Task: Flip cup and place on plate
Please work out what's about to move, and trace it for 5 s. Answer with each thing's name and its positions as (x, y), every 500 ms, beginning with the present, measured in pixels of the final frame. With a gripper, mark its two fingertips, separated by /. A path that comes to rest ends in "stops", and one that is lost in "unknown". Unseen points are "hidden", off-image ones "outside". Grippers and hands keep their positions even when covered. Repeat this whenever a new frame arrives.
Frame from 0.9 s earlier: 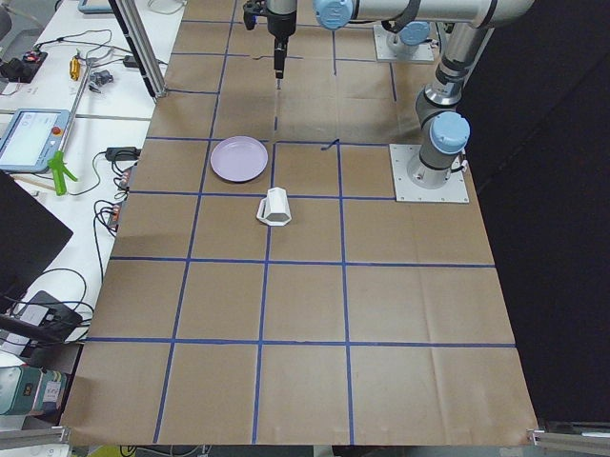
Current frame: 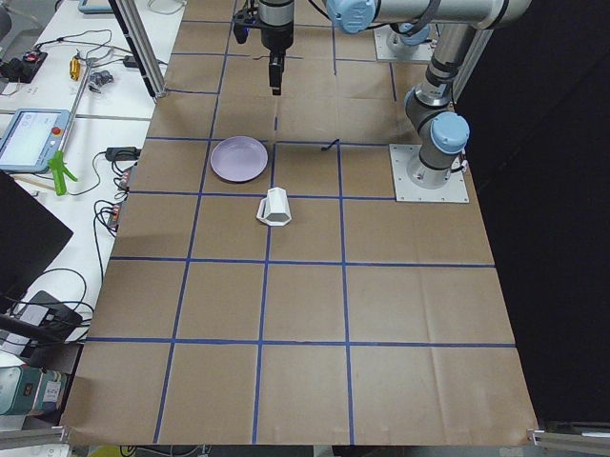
white faceted cup: (274, 208) (274, 208) (274, 208) (274, 208) (274, 208) (273, 205) (261, 180) (249, 155) (243, 150) (237, 144) (237, 146)
robot gripper: (276, 94)/(276, 89) (274, 141)/(274, 142) (271, 188)/(271, 195) (272, 207)/(271, 217) (275, 202)/(274, 213) (277, 196)/(275, 207) (262, 178)/(261, 186) (248, 159)/(248, 164) (246, 147)/(246, 152) (245, 135)/(243, 139) (244, 131)/(242, 132)

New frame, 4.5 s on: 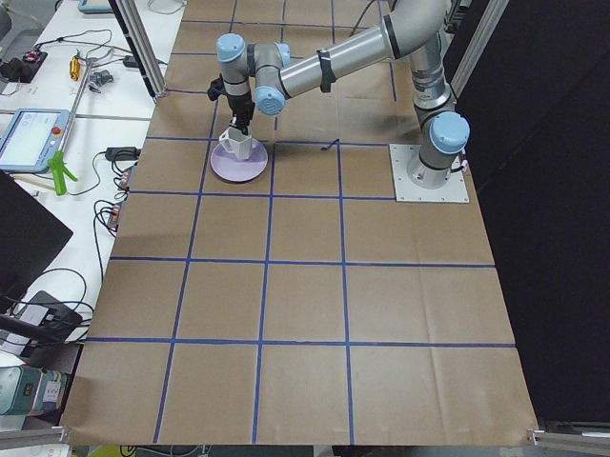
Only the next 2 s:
robot gripper: (245, 134)/(243, 138) (244, 131)/(242, 131) (242, 127)/(240, 124) (246, 115)/(244, 108) (266, 73)/(265, 67)

